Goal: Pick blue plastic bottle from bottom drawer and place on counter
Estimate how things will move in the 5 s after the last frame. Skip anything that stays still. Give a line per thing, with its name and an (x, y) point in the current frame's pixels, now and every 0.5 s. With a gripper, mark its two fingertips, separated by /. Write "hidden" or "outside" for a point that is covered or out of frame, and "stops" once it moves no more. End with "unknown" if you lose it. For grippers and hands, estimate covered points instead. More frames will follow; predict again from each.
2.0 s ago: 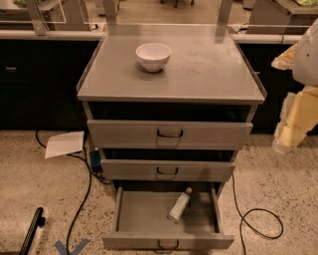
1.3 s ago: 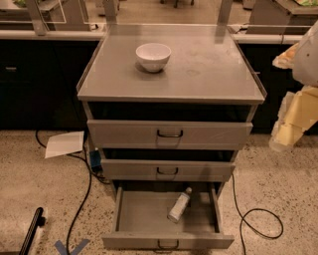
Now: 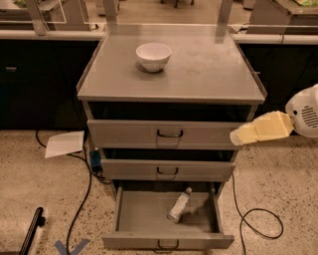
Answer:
robot gripper: (233, 138)/(293, 112) (231, 140)/(290, 116) (215, 149)/(269, 132) (199, 158)/(248, 149) (194, 162)/(240, 157) (194, 166)/(240, 161) (190, 175)/(235, 172) (182, 179)/(223, 178) (178, 182)/(217, 182) (178, 185)/(217, 186) (179, 192)/(216, 196)

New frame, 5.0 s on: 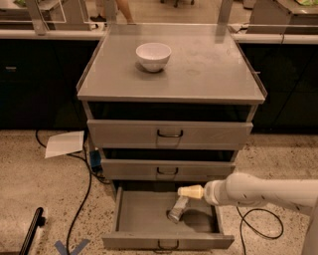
robot gripper: (179, 192)/(216, 196) (177, 195)/(213, 201) (176, 197)/(211, 204) (172, 200)/(208, 208) (165, 202)/(200, 212) (160, 202)/(194, 211) (159, 202)/(192, 210) (160, 202)/(192, 211) (159, 202)/(191, 212) (159, 202)/(190, 212) (161, 203)/(187, 210)

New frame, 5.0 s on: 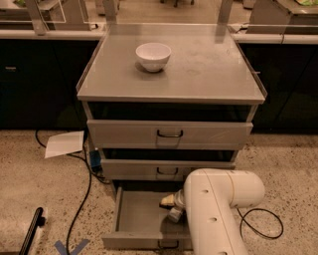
clear plastic bottle with blue label: (180, 206) (177, 205) (175, 204) (177, 206) (183, 209) (185, 213) (185, 217) (183, 216) stops
robot gripper: (161, 203)/(187, 210) (164, 205)/(183, 209) (166, 206)/(182, 208) (169, 208)/(184, 209) (175, 211)/(190, 210) (178, 216)/(193, 213) (178, 220)/(193, 216) (176, 220)/(191, 216) (175, 221)/(191, 215) (177, 224)/(193, 216) (177, 224)/(193, 216)

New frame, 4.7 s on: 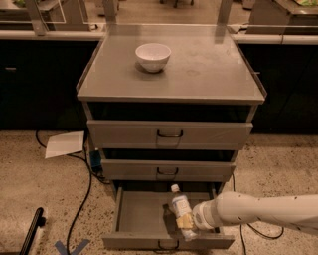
clear plastic bottle with blue label: (183, 214) (182, 214) (181, 208) (179, 198) (177, 190) (176, 182) (174, 159) (174, 130) (177, 103) (173, 84) (167, 75)
robot gripper: (177, 224)/(193, 216) (177, 224)/(193, 216) (175, 220)/(192, 211) (173, 213)/(192, 203) (172, 206)/(191, 195) (171, 199)/(191, 187) (169, 178)/(190, 165) (169, 151)/(191, 137) (171, 126)/(196, 111) (167, 106)/(190, 90) (161, 96)/(184, 81)

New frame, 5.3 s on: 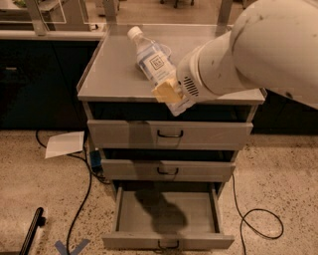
clear plastic bottle with blue label: (162, 73) (166, 71) (180, 65) (194, 50) (195, 46) (194, 47) (191, 56) (192, 60) (197, 63) (203, 66) (208, 70)
robot gripper: (156, 94)/(179, 78) (160, 92)/(184, 77) (172, 88)/(196, 73) (185, 72)/(209, 59) (187, 65)/(210, 52) (186, 64)/(208, 52) (184, 69)/(205, 57) (184, 72)/(205, 60) (188, 73)/(209, 61) (194, 74)/(215, 63) (198, 76)/(218, 66)

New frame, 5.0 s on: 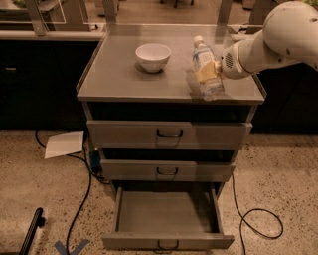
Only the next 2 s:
clear plastic bottle with blue label: (208, 70) (208, 70) (207, 70) (202, 80) (197, 94)
robot gripper: (198, 76)/(218, 66) (199, 76)/(218, 66) (197, 76)/(218, 66) (192, 77)/(224, 65) (184, 77)/(233, 65)

